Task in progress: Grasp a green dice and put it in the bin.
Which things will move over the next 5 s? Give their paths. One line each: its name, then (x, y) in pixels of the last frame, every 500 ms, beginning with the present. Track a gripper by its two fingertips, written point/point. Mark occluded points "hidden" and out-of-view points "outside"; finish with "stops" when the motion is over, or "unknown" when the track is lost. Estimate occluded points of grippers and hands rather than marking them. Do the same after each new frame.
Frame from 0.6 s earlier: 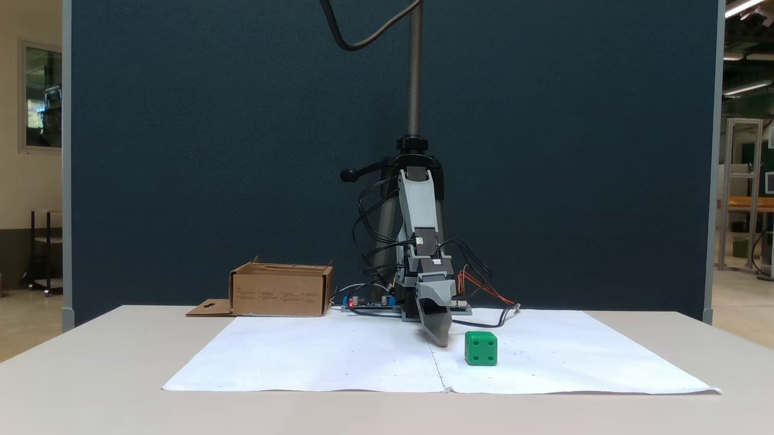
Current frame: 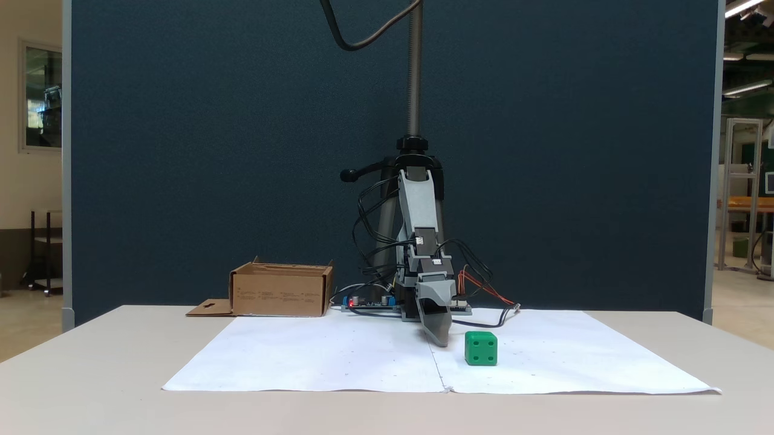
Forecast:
gray robot gripper: (444, 346)/(440, 343) (444, 346)/(440, 343) (443, 336)/(439, 341) (438, 295)/(438, 326) (442, 278)/(447, 299) (457, 278)/(458, 295) (467, 298)/(467, 305) (478, 317)/(476, 316) (479, 335)/(478, 330) (481, 349)/(479, 342) (481, 366)/(480, 358)

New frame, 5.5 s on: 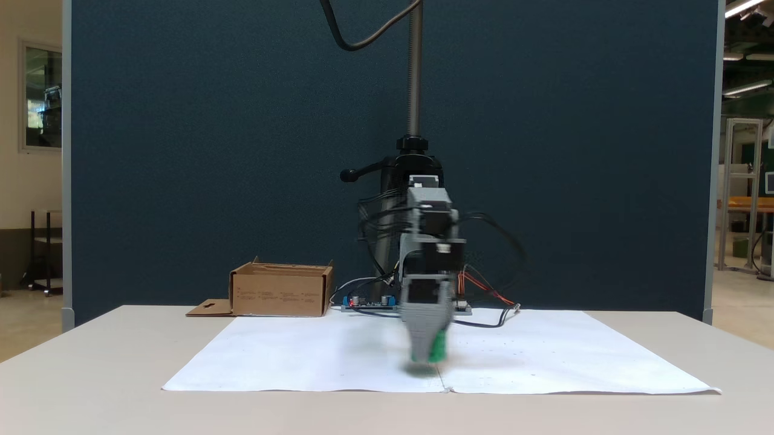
green dice: (429, 346) (275, 259) (285, 251) hidden hidden hidden hidden hidden hidden hidden hidden
gray robot gripper: (418, 364)/(423, 355) (254, 265)/(288, 273) (268, 256)/(298, 262) (263, 250)/(301, 260) (257, 200)/(297, 226) (368, 173)/(386, 214) (420, 319)/(418, 321) (421, 338)/(421, 340) (421, 327)/(421, 330) (417, 293)/(418, 297) (416, 313)/(417, 316)

